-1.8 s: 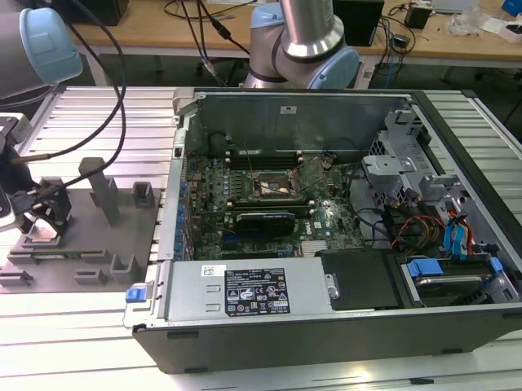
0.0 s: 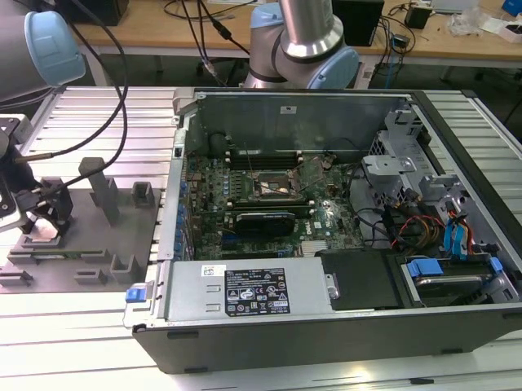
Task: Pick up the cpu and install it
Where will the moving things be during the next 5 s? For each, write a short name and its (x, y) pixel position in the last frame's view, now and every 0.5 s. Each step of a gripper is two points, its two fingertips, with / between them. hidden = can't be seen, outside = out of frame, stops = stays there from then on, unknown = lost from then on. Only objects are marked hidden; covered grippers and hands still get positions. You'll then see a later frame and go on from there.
square silver CPU: (46, 229) (45, 228) (43, 227) (39, 223) (35, 220) (33, 217) (32, 217) (31, 216) (28, 213) (26, 211) (24, 209)
gripper: (69, 232)/(38, 232) (67, 233)/(40, 233) (66, 231)/(39, 231) (63, 227)/(36, 227) (60, 222)/(32, 223) (58, 219)/(29, 220) (58, 219)/(29, 220) (57, 218)/(29, 219) (55, 216)/(26, 216) (52, 212)/(23, 213) (51, 210)/(21, 210)

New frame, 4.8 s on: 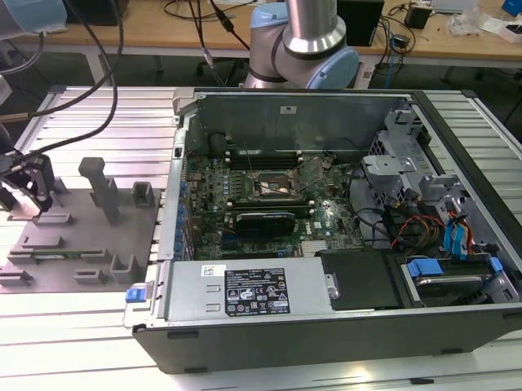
square silver CPU: (24, 209) (22, 207) (20, 205) (18, 203) (16, 200) (13, 197) (11, 195) (8, 192) (6, 189) (3, 185) (1, 183)
gripper: (51, 211)/(22, 211) (50, 209)/(20, 209) (49, 207)/(19, 208) (47, 205)/(17, 205) (46, 203)/(16, 204) (44, 200)/(13, 201) (41, 197)/(11, 197) (39, 194)/(8, 195) (37, 192)/(6, 192) (35, 188)/(3, 189) (33, 186)/(1, 186)

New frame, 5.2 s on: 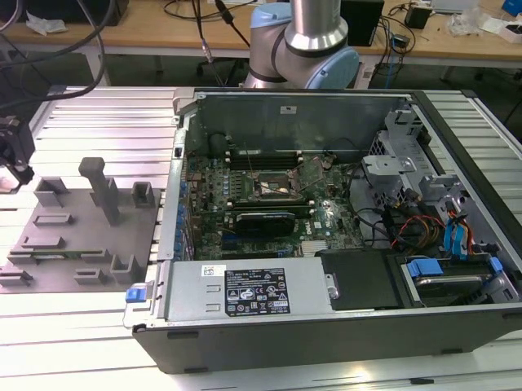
square silver CPU: (0, 182) (0, 179) (0, 177) (0, 171) (0, 166) (0, 163) hidden hidden hidden hidden hidden
gripper: (33, 185)/(1, 185) (31, 183)/outside (29, 179)/outside (26, 175)/outside (22, 171)/outside (20, 167)/outside (17, 163)/outside (15, 160)/outside (12, 156)/outside (7, 150)/outside (3, 144)/outside

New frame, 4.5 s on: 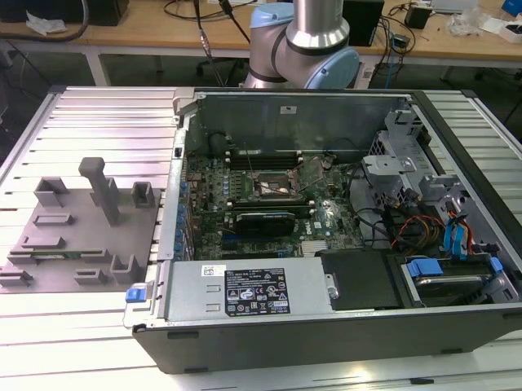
gripper: (7, 150)/outside (3, 144)/outside outside outside outside outside outside outside (7, 126)/outside (16, 126)/outside (22, 126)/outside

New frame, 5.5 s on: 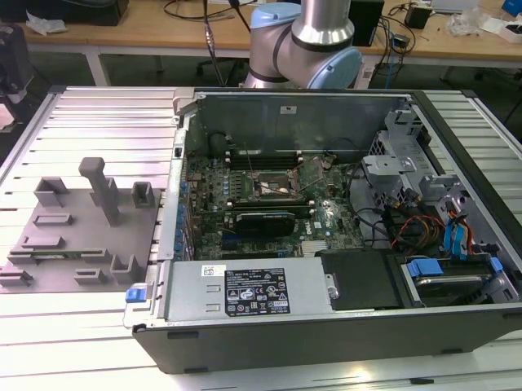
square silver CPU: (0, 117) (6, 117) (12, 117) (23, 117) (33, 117) (44, 117) (56, 117) (70, 117) (83, 117) (93, 117) (98, 117)
gripper: (30, 126)/outside (39, 126)/(0, 126) (47, 125)/(9, 126) (56, 125)/(18, 126) (66, 125)/(29, 126) (77, 125)/(40, 125) (87, 125)/(49, 125) (99, 125)/(61, 125) (111, 125)/(73, 125) (121, 125)/(84, 125) (130, 124)/(93, 125)

